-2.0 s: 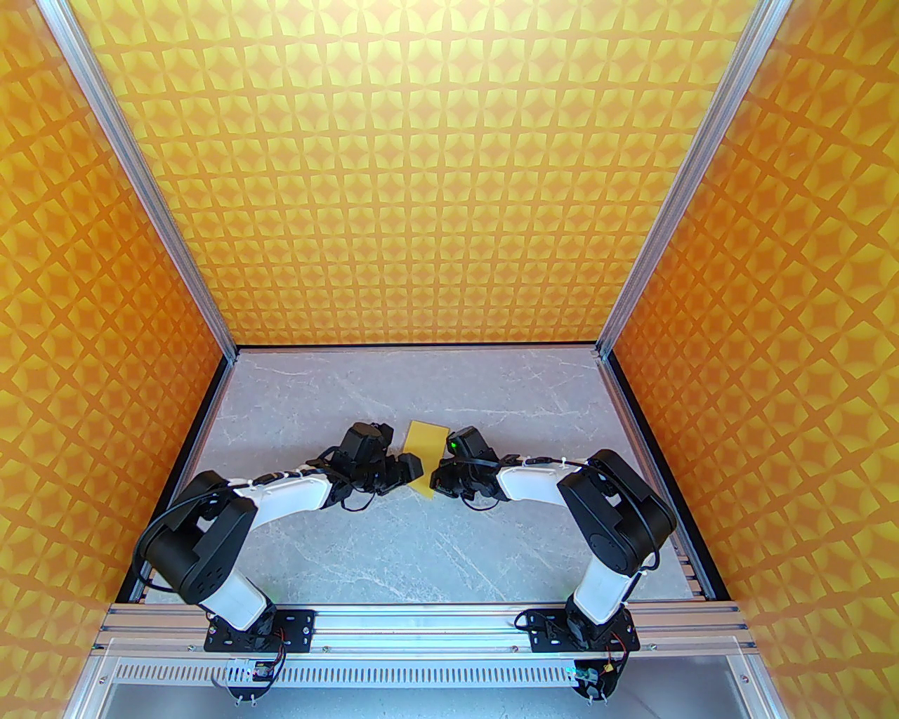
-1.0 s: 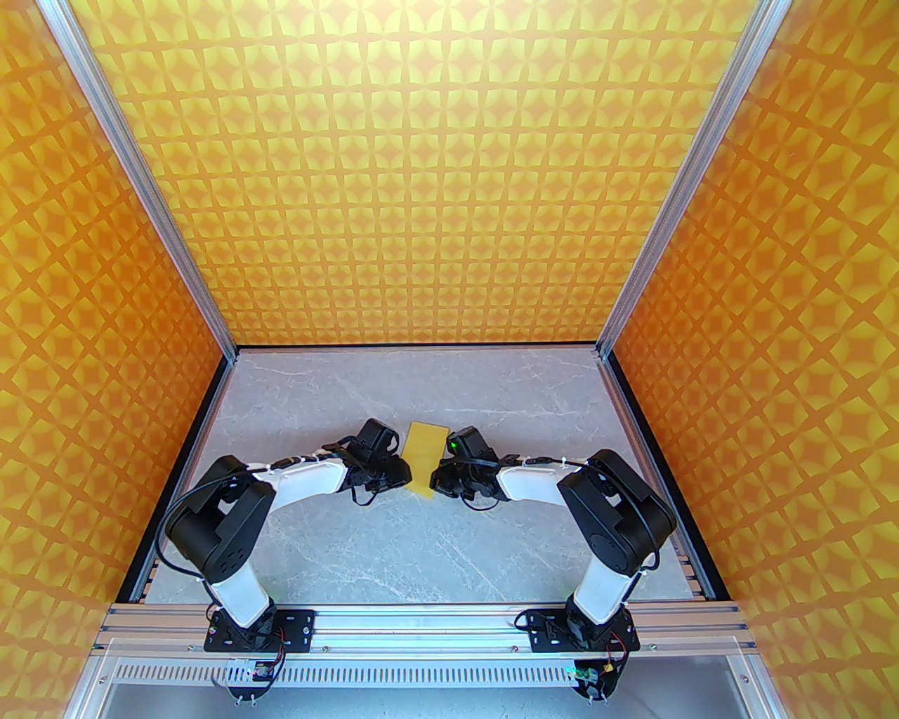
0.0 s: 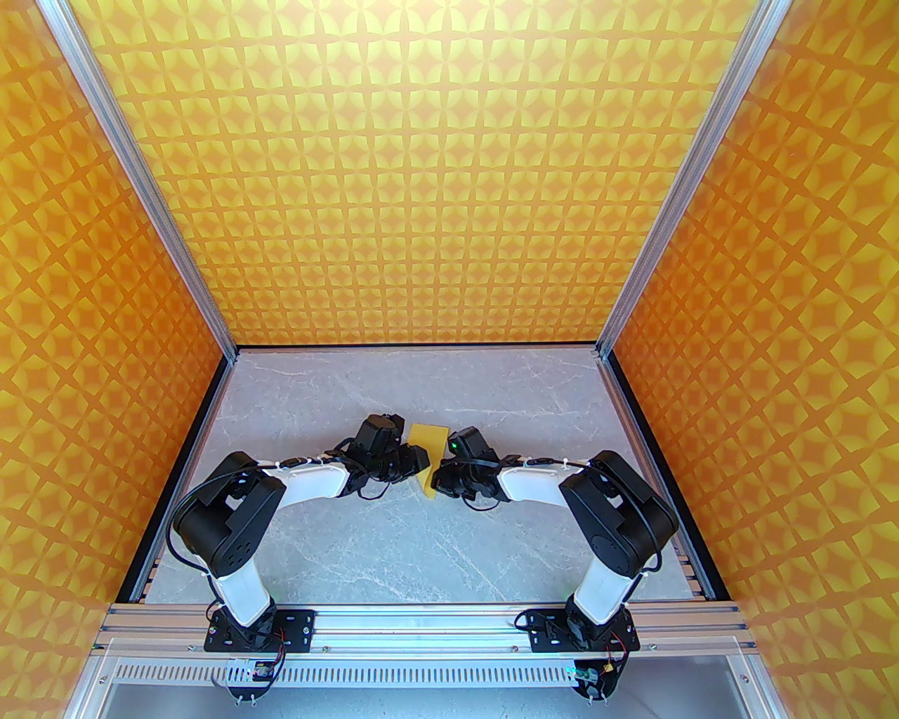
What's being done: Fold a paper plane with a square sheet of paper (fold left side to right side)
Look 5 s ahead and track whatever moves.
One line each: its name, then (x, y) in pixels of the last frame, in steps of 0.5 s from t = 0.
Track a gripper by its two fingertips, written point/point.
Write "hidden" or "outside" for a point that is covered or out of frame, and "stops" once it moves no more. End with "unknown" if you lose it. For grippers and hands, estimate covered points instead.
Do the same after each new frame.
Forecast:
left gripper: (428, 466)/(428, 462) (428, 467)/(428, 463) (427, 468)/(427, 463) (427, 468)/(427, 463) (427, 468)/(427, 463) (427, 468)/(427, 463) (429, 469)/(429, 464) (431, 477)/(431, 467) (431, 480)/(431, 468) stops
right gripper: (433, 487)/(433, 482) (440, 483)/(440, 477) (444, 478)/(446, 472) (439, 473)/(441, 468) (434, 469)/(435, 463) stops

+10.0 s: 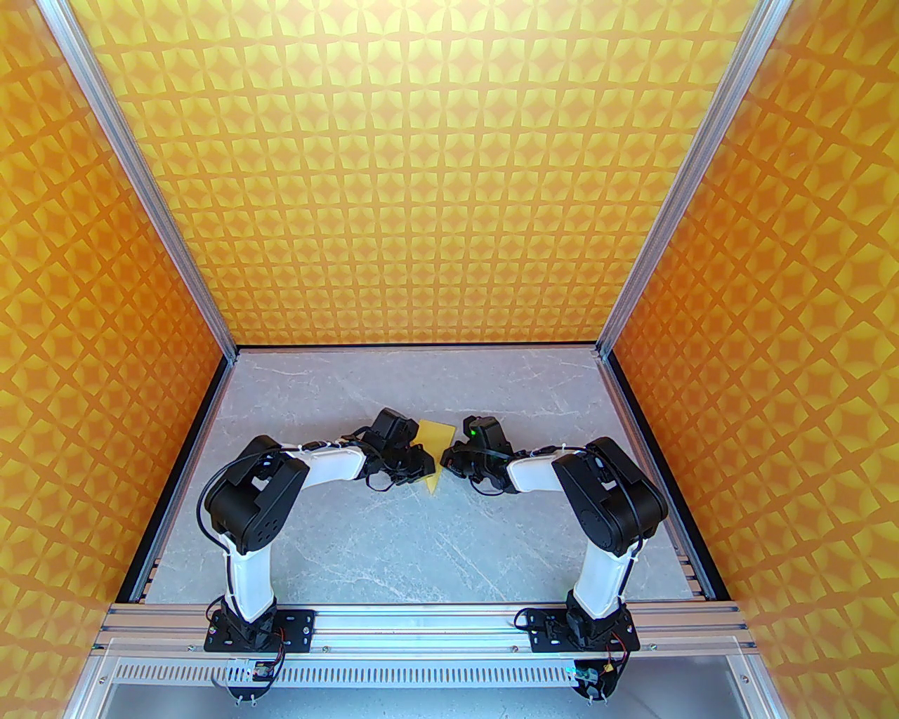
left gripper: (433, 473)/(433, 465) (433, 476)/(433, 469) (434, 478)/(434, 471) (434, 481)/(434, 474) (435, 484)/(435, 477) (435, 481)/(435, 476) (430, 458)/(430, 452) (429, 457)/(429, 451) (424, 452)/(424, 447) stops

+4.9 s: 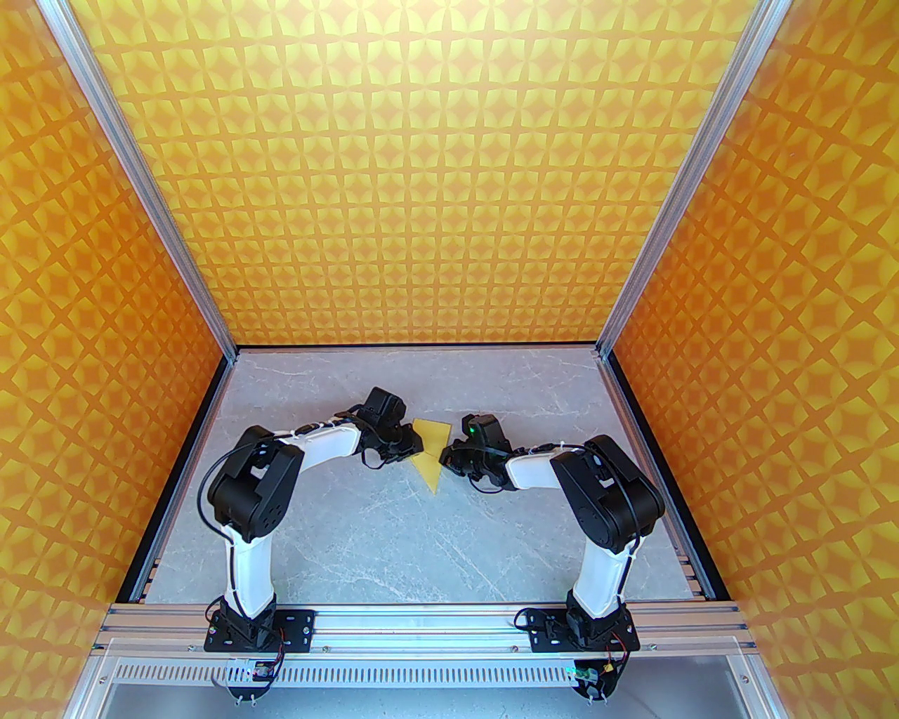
right gripper: (440, 463)/(441, 458) (438, 462)/(440, 456) (435, 466)/(435, 461) (425, 480)/(426, 474) stops

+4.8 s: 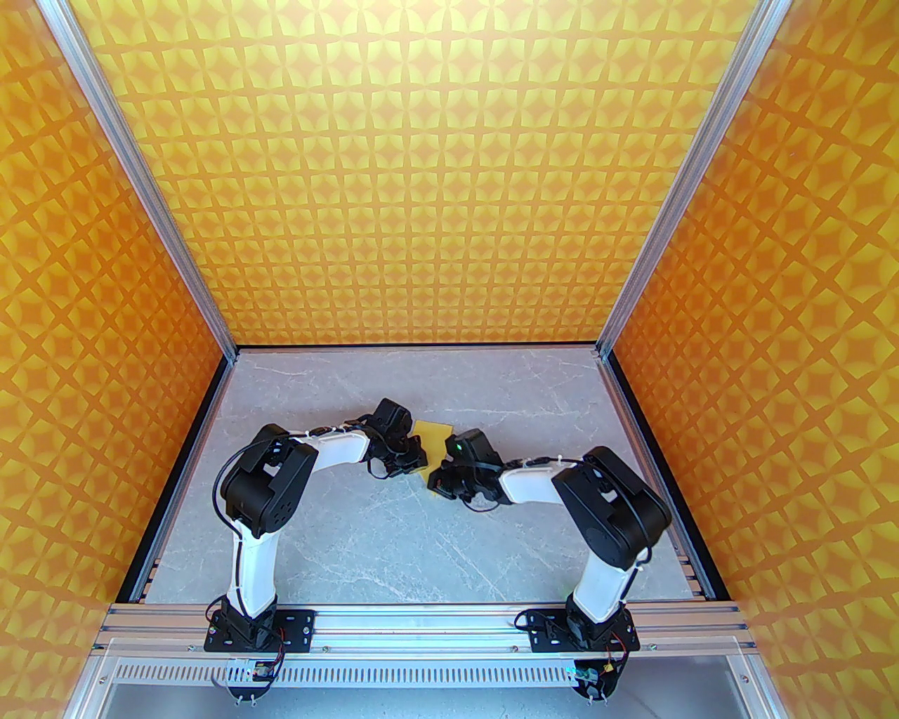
left gripper: (426, 465)/(426, 459) (418, 456)/(418, 451) (411, 448)/(411, 442) (407, 445)/(408, 439) (410, 451)/(412, 445) (416, 447)/(416, 441) (416, 454)/(416, 448) (412, 451)/(413, 446) (409, 449)/(410, 444) (411, 443)/(412, 438) (412, 441)/(412, 436)
right gripper: (427, 487)/(428, 482) (428, 480)/(428, 474) (428, 472)/(428, 467) (429, 467)/(429, 461) stops

